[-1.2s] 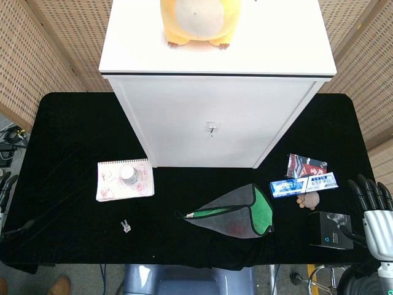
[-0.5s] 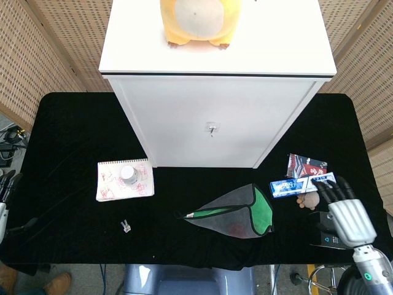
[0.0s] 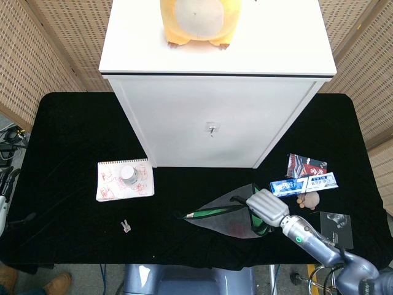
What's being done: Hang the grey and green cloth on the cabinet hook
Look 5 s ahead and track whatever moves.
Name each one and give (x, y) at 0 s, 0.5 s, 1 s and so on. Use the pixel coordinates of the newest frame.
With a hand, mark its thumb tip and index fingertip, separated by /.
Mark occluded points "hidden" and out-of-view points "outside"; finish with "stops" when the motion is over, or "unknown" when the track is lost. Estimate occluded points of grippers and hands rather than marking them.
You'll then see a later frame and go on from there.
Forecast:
grey and green cloth: (233, 213) (233, 213) (233, 213) (234, 213) (234, 213) (232, 210) (236, 196) (236, 186) (233, 180) stops
right robot hand: (252, 229)/(231, 200) (235, 226)/(213, 197) (233, 226)/(212, 200) (231, 222)/(218, 207) (229, 219)/(221, 208) (232, 214)/(227, 202) (245, 200)/(241, 188) (246, 190)/(245, 178) (242, 185)/(241, 174) stops

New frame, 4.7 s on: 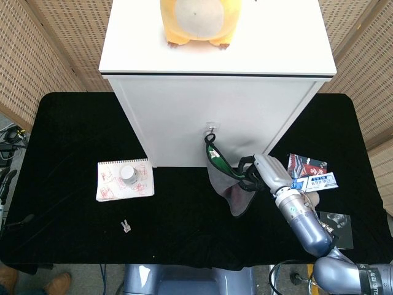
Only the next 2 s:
grey and green cloth: (232, 179) (234, 180) (232, 184) (216, 176) (216, 176)
right robot hand: (241, 184)/(239, 173) (242, 186)/(242, 174) (240, 194)/(236, 166) (258, 195)/(253, 164) (318, 200)/(309, 174)

